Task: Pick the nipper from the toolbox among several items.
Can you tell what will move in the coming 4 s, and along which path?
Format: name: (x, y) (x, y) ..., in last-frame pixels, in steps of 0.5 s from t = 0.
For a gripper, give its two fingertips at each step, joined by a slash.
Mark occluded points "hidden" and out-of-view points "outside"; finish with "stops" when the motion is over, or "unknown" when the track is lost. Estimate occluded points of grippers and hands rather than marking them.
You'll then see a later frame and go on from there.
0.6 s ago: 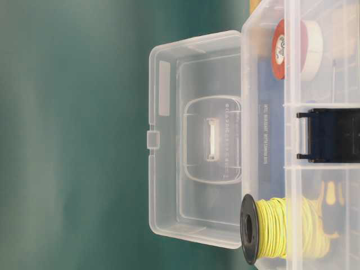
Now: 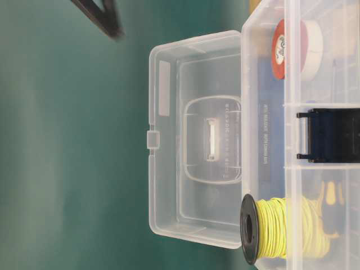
black robot gripper: (123, 35)/(117, 39) (213, 76)/(208, 84) (303, 118)/(298, 130) (271, 128)/(267, 137) (218, 130)/(213, 134) outside outside outside (202, 28)/(184, 57)

